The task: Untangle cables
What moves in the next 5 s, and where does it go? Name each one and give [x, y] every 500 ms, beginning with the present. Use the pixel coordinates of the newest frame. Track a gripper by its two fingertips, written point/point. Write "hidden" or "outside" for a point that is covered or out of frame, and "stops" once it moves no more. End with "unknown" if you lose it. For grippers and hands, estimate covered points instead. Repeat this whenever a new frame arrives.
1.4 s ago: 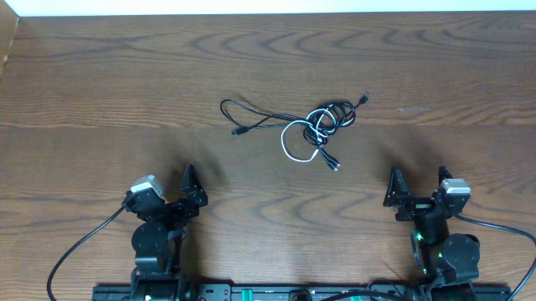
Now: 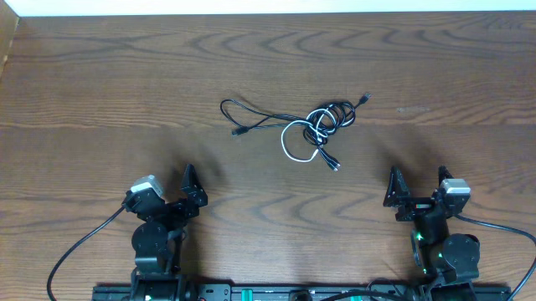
robot's left gripper: [155, 179]/[191, 168] [155, 179]/[191, 168] [155, 179]/[191, 168] [154, 179]/[191, 168] [154, 179]/[191, 168] [155, 179]/[191, 168] [155, 179]/[191, 168] [155, 179]/[191, 168] [155, 179]/[191, 168] [154, 172]/[191, 163] [146, 135]/[191, 128]
robot's right gripper: [393, 167]/[437, 168] [393, 167]/[437, 168] [393, 167]/[437, 168] [393, 167]/[437, 168] [393, 167]/[437, 168] [393, 167]/[437, 168] [394, 167]/[437, 168] [394, 167]/[438, 168] [398, 164]/[443, 163] [421, 174]/[474, 171] [395, 143]/[445, 139]

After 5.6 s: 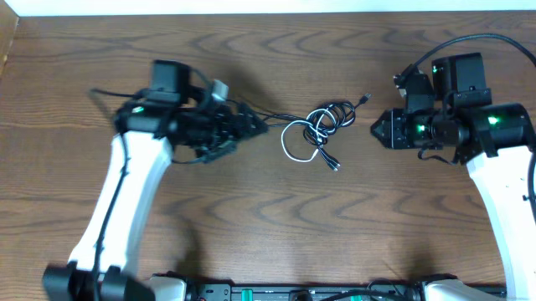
black cable: [310, 122] [310, 122] [310, 122] [310, 122] [314, 122] [311, 138] [306, 152] [308, 153] stops
white cable: [309, 135] [309, 135] [309, 135] [309, 135] [315, 135] [319, 148] [312, 163] stops
robot's left gripper: [238, 146]/[268, 129] [298, 146]/[328, 137] [292, 137]/[325, 125] [301, 132]/[323, 124] [315, 136]/[321, 134] [302, 159]/[303, 160] [292, 159]/[294, 160] [293, 160]/[296, 161] stops
robot's right gripper: [372, 129]/[383, 129] [370, 124]/[392, 127] [369, 125]/[392, 128] [369, 125]/[392, 129] [368, 125]/[393, 129] [376, 127]/[401, 131] [362, 158]/[382, 162] [352, 163]/[365, 164] [347, 171]/[357, 170] stops

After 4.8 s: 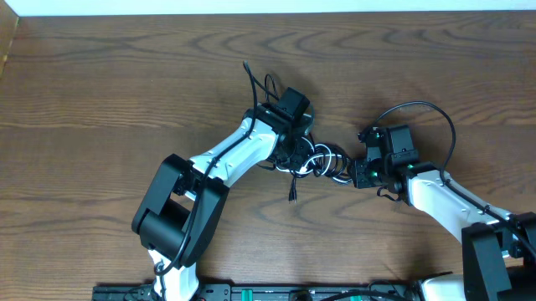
black cable: [312, 153] [312, 153] [315, 155] [317, 156] [317, 156] [318, 156] [318, 156] [317, 157] [317, 163] [312, 166] [305, 169]
white cable: [314, 163] [315, 163] [317, 164] [317, 165] [317, 166] [317, 166] [317, 166] [316, 168] [314, 176] [309, 179] [302, 179]
robot's left gripper: [295, 161]/[298, 162] [296, 162]/[299, 163] [301, 164]/[303, 165] [307, 167]/[309, 168] [311, 168]/[313, 169] [313, 165]/[318, 166] [311, 157]/[323, 160] [313, 164]/[314, 164] [312, 172]/[313, 172] [302, 181]/[303, 182] [298, 179]/[299, 179]
robot's right gripper: [349, 169]/[359, 169] [349, 167]/[362, 166] [350, 164]/[363, 163] [350, 158]/[365, 157] [356, 154]/[364, 154] [356, 154]/[365, 154] [355, 154]/[365, 154] [353, 151]/[367, 150] [351, 148]/[367, 146] [339, 154]/[357, 147] [336, 163]/[348, 156]

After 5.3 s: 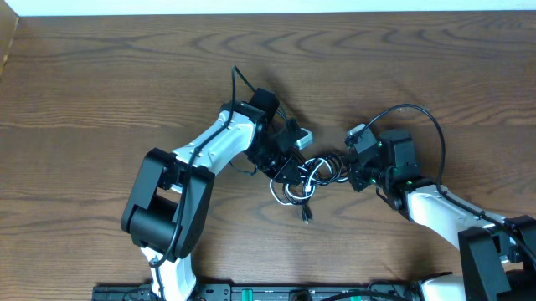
black cable: [305, 170] [304, 164] [302, 159] [303, 161] [304, 165] [309, 164] [315, 162] [311, 161] stops
white cable: [302, 181] [299, 175] [294, 170] [296, 172] [298, 176] [303, 173] [308, 167] [302, 166] stops
robot's left gripper: [299, 182]/[300, 182] [291, 168]/[292, 168] [279, 167]/[280, 167] [291, 178]/[292, 178] [291, 179]/[292, 179] [291, 177]/[291, 178] [280, 170]/[281, 171] [276, 169]/[278, 169] [285, 172]/[286, 173] stops
robot's right gripper: [344, 159]/[345, 158] [395, 149]/[395, 149] [390, 149]/[407, 148] [348, 169]/[366, 159] [333, 163]/[349, 150] [346, 153]/[346, 153] [400, 165]/[400, 165] [371, 160]/[387, 158] [344, 159]/[358, 150] [332, 161]/[345, 150] [370, 150]/[370, 150]

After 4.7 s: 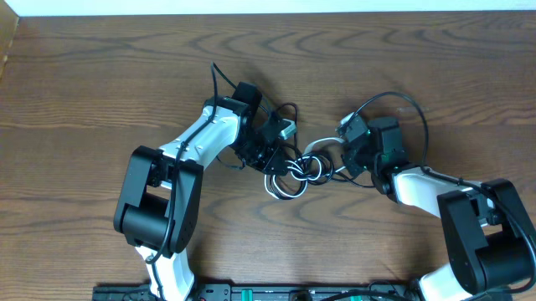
black cable: [307, 163] [311, 158] [315, 152] [321, 147] [328, 150] [330, 150] [330, 150] [328, 148] [325, 145] [323, 143] [322, 141]
white cable: [301, 170] [305, 167] [307, 160] [311, 150] [316, 149] [315, 150] [315, 151] [315, 151] [314, 150] stops
robot's left gripper: [285, 172]/[287, 173] [283, 165]/[284, 166] [284, 158]/[285, 158] [299, 137]/[300, 138] [305, 140]/[306, 141] [307, 140]/[308, 141] [293, 134]/[294, 135] [286, 136]/[303, 144] [302, 157]/[317, 155] [299, 156]/[314, 147] [301, 156]/[313, 143]
robot's right gripper: [346, 146]/[347, 145] [387, 163]/[387, 163] [364, 157]/[384, 152] [335, 154]/[355, 150] [331, 153]/[349, 157] [327, 150]/[344, 155] [337, 153]/[337, 153] [340, 152]/[340, 152] [332, 141]/[332, 141] stops

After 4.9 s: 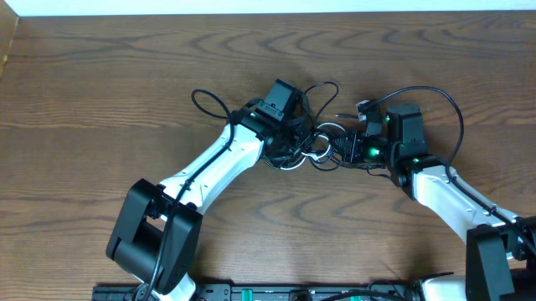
white cable: [311, 149] [311, 149] [311, 149] [310, 145] [296, 133] [287, 119] [297, 125] [297, 128] [295, 130] [296, 130] [307, 127]
robot's left gripper: [300, 155]/[313, 143] [309, 158]/[316, 150] [304, 159]/[315, 148] [310, 151]/[311, 150] [301, 118]/[303, 117] [290, 101]/[291, 100] [305, 109]/[306, 109] [310, 112]/[311, 111] [311, 109]/[312, 108] [313, 108]/[313, 107] [323, 104]/[323, 103]
robot's right gripper: [330, 139]/[330, 139] [330, 139]/[330, 139] [330, 139]/[330, 139] [330, 140]/[330, 140] [330, 147]/[330, 147] [329, 148]/[340, 147] [320, 138]/[330, 143] [315, 130]/[324, 137] [310, 139]/[314, 143] [303, 135]/[311, 141] [303, 135]/[307, 138]

